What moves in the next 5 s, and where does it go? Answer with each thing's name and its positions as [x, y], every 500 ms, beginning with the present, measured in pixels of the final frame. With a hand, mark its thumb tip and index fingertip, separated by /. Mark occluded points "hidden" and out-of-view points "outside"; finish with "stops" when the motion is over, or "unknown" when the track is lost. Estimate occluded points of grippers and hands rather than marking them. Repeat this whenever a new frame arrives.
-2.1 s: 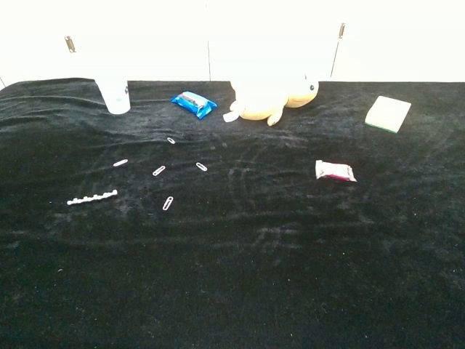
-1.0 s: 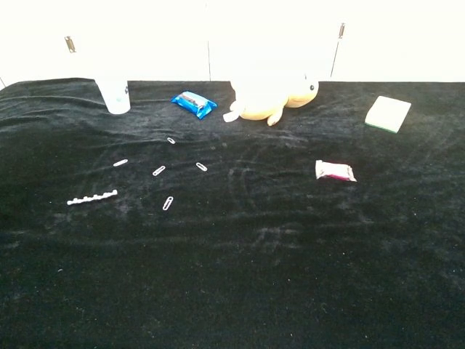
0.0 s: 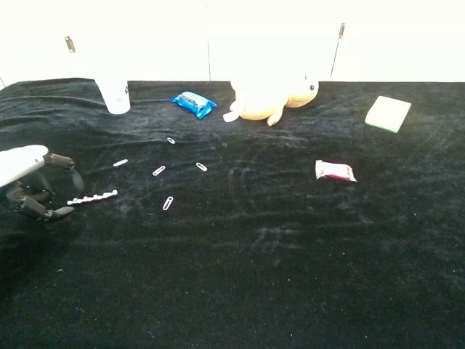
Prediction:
silver beaded magnet stick: [92, 198] [92, 198] [92, 198] [92, 200] [90, 199] [85, 186] [89, 163] [119, 179] [138, 194] [149, 194] [138, 169]
silver paper clip: [168, 204] [168, 204] [168, 204] [168, 204] [168, 204] [168, 204] [168, 204] [168, 204] [168, 204] [174, 192] [163, 165]
left robot hand: [73, 209]/[81, 190] [79, 205]/[86, 189] [84, 208]/[89, 194] [85, 207]/[86, 198] [83, 203]/[84, 196] [77, 190]/[78, 183] [81, 167]/[83, 159] [110, 182]/[112, 174] [129, 196]/[131, 190] [140, 196]/[142, 190] [129, 171]/[130, 164]

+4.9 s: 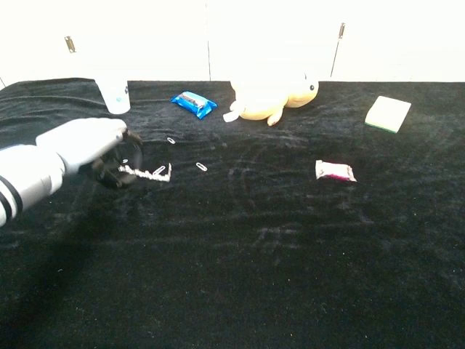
silver beaded magnet stick: [145, 174] [112, 145] [106, 155] [108, 159] [128, 164] [148, 171] [145, 166] [145, 160] [158, 155] [185, 164] [195, 161]
silver paper clip: [169, 171] [136, 142] [128, 151] [130, 155] [151, 161] [171, 168] [168, 164] [167, 158] [181, 153] [208, 164] [216, 161]
silver paper clip: [121, 162] [121, 162] [121, 162] [124, 162] [144, 168] [164, 175] [161, 170] [161, 164] [174, 159] [201, 169] [209, 166]
silver paper clip: [159, 171] [159, 171] [159, 171] [159, 171] [159, 171] [159, 171] [157, 169] [160, 166] [173, 161] [200, 171] [208, 167]
left robot hand: [135, 177]/[137, 170] [104, 148]/[105, 142] [98, 157]/[99, 151] [100, 160]/[101, 155] [119, 166]/[120, 160] [139, 172]/[140, 167] [138, 167]/[139, 161] [138, 161]/[139, 155] [150, 156]/[151, 151] [178, 165]/[179, 159] [187, 161]/[188, 156]

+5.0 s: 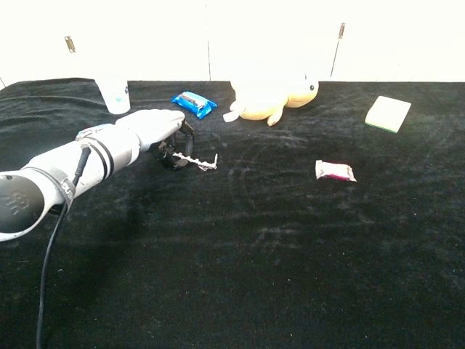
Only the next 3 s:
silver beaded magnet stick: [195, 161] [188, 157] [176, 147] [132, 131] [112, 132] [111, 164] [113, 181]
silver paper clip: [216, 161] [209, 157] [197, 145] [156, 127] [136, 127] [134, 160] [134, 179]
silver paper clip: [209, 166] [202, 162] [190, 151] [149, 135] [129, 135] [128, 162] [128, 177]
silver paper clip: [208, 167] [202, 164] [189, 154] [147, 137] [128, 138] [127, 160] [127, 172]
silver paper clip: [201, 167] [199, 164] [187, 153] [146, 137] [126, 138] [124, 161] [124, 173]
left robot hand: [187, 161]/[188, 156] [181, 159]/[181, 154] [168, 149]/[168, 144] [123, 134]/[124, 127] [102, 135]/[103, 129] [96, 156]/[106, 113] [54, 142]/[65, 61]

